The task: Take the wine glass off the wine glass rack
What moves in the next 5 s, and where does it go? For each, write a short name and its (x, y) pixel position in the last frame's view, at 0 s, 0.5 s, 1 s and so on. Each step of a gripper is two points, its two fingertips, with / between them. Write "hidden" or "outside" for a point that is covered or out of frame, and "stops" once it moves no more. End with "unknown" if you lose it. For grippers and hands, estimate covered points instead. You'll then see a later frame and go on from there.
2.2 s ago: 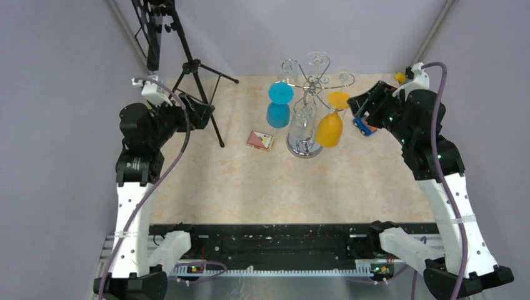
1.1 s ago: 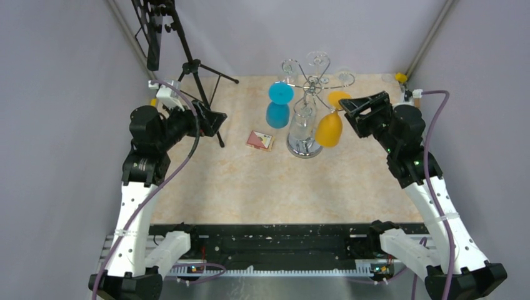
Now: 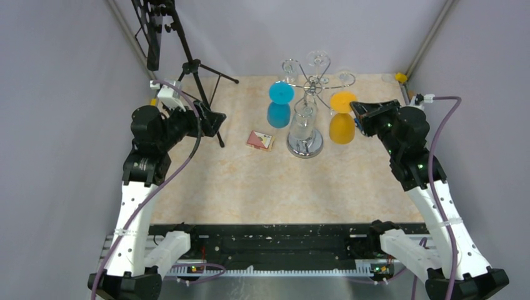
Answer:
orange wine glass: (343, 119) (338, 119) (331, 115) (340, 114) (354, 116) (357, 127) (346, 133) (334, 130) (326, 128) (320, 129) (312, 132)
robot's left gripper: (204, 112)/(225, 114) (203, 113)/(224, 115) (203, 113)/(224, 115) (204, 113)/(225, 115) (209, 112)/(228, 115) (246, 125)/(257, 126) (299, 139)/(302, 136) (308, 135)/(306, 126) (310, 124)/(307, 120) (309, 126)/(306, 123) (304, 125)/(304, 125)
robot's right gripper: (354, 103)/(354, 103) (351, 102)/(351, 102) (340, 98)/(340, 98) (348, 89)/(348, 89) (364, 96)/(364, 96) (378, 114)/(378, 114) (364, 122)/(364, 122) (367, 116)/(367, 116) (362, 124)/(362, 124) (366, 127)/(366, 127) (368, 125)/(359, 139)

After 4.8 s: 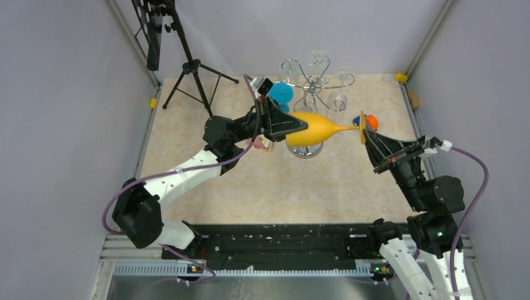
orange wine glass: (319, 129) (304, 135) (258, 155) (218, 166) (207, 172) stops
robot's left gripper: (307, 124)/(307, 124) (299, 133)/(299, 133) (263, 159)/(263, 159) (231, 165)/(231, 165) (217, 170)/(217, 170) (208, 169)/(218, 168) (206, 146)/(225, 145) (215, 124)/(232, 124) (218, 119)/(233, 119) stops
robot's right gripper: (364, 129)/(364, 129) (379, 126)/(373, 142) (381, 130)/(383, 149) (377, 127)/(378, 145) (370, 126)/(373, 141) (361, 127)/(364, 140) (350, 115)/(354, 128) (323, 115)/(327, 125) (315, 112)/(316, 120) (314, 107)/(315, 114) (313, 107)/(314, 108)

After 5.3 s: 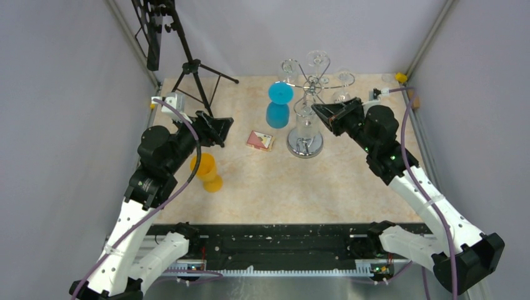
clear wine glass: (306, 120) (306, 118) (306, 120) (302, 119) (297, 117) (302, 114) (308, 113) (313, 116) (315, 124) (310, 133) (290, 124)
robot's left gripper: (215, 117)/(232, 117) (215, 117)/(231, 117) (215, 117)/(232, 117) (216, 117)/(232, 117) (216, 118)/(232, 118) (217, 119)/(233, 119) (217, 119)/(233, 119) (221, 121)/(236, 121) (227, 121)/(241, 121) (245, 127)/(253, 123) (248, 127)/(254, 122)
robot's right gripper: (314, 106)/(314, 106) (314, 102)/(314, 102) (314, 104)/(314, 104) (308, 107)/(308, 107) (303, 103)/(303, 103) (308, 97)/(308, 97) (315, 97)/(315, 97) (320, 100)/(320, 100) (324, 109)/(324, 109) (318, 117)/(318, 117) (296, 109)/(296, 109)

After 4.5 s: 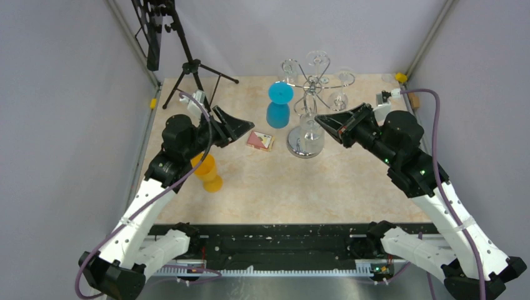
clear wine glass: (310, 133) (290, 124) (276, 114) (275, 105) (273, 106) (271, 107) (267, 107) (261, 106) (251, 116) (245, 147) (240, 169)
robot's left gripper: (245, 127)/(253, 123) (249, 127)/(255, 122) (257, 117)/(256, 111) (261, 109)/(255, 102) (257, 107)/(254, 104) (255, 108)/(252, 106) (254, 108)/(253, 107) (254, 103)/(253, 103) (247, 116)/(248, 116) (254, 146)/(255, 146) (248, 174)/(249, 174)
robot's right gripper: (317, 118)/(317, 118) (294, 110)/(294, 110) (289, 101)/(289, 101) (295, 95)/(295, 95) (298, 97)/(298, 97) (297, 99)/(297, 99) (294, 101)/(294, 101) (297, 104)/(292, 114) (315, 106)/(314, 116) (325, 107)/(326, 116) (333, 108)/(333, 117)

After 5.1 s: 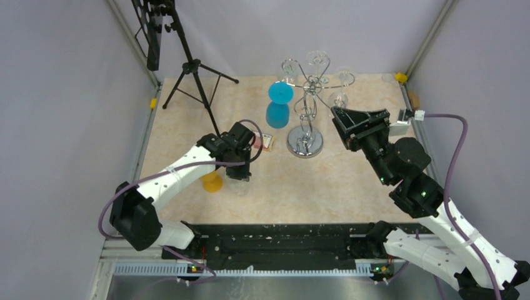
blue wine glass: (279, 106) (279, 106) (279, 106) (279, 106) (279, 106) (279, 106) (277, 101) (274, 96) (276, 94) (281, 93) (285, 101)
robot's left gripper: (247, 179)/(248, 179) (248, 178)/(249, 178) (246, 176)/(250, 176) (242, 148)/(261, 148) (249, 103)/(266, 96) (270, 98)/(277, 91) (277, 91)/(277, 91) (275, 84)/(275, 84) (275, 79)/(275, 79) (282, 82)/(282, 82) (286, 91)/(286, 91)
robot's right gripper: (333, 108)/(334, 117) (334, 108)/(334, 117) (334, 109)/(334, 118) (337, 110)/(337, 119) (338, 110)/(338, 119) (339, 111)/(339, 120) (344, 110)/(344, 119) (346, 110)/(346, 118) (346, 109)/(347, 118) (345, 109)/(346, 118) (341, 109)/(342, 119)

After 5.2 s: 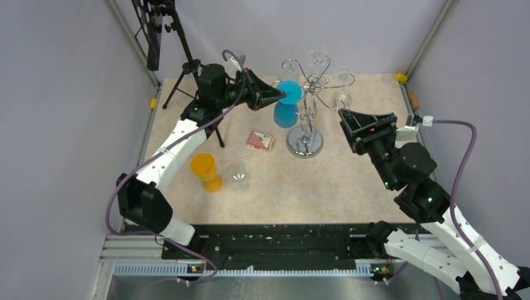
blue wine glass: (287, 105) (277, 117) (278, 109) (277, 96) (280, 101) (285, 103) (285, 108) (285, 118) (277, 149) (270, 173) (271, 174)
robot's left gripper: (285, 94)/(285, 94) (274, 106)/(274, 106) (268, 97)/(268, 97) (254, 84)/(254, 84) (244, 88)/(244, 88) (246, 88)/(240, 84) (247, 103)/(241, 95) (228, 108)/(238, 104) (207, 115)/(225, 110) (199, 119)/(219, 113) (186, 126)/(207, 119)
robot's right gripper: (340, 110)/(341, 120) (335, 112)/(336, 123) (318, 111)/(319, 122) (302, 110)/(302, 119) (293, 107)/(290, 107) (302, 109)/(302, 109) (302, 109)/(302, 109) (299, 122)/(299, 122) (276, 162)/(276, 162) (271, 180)/(271, 180) (267, 181)/(267, 181)

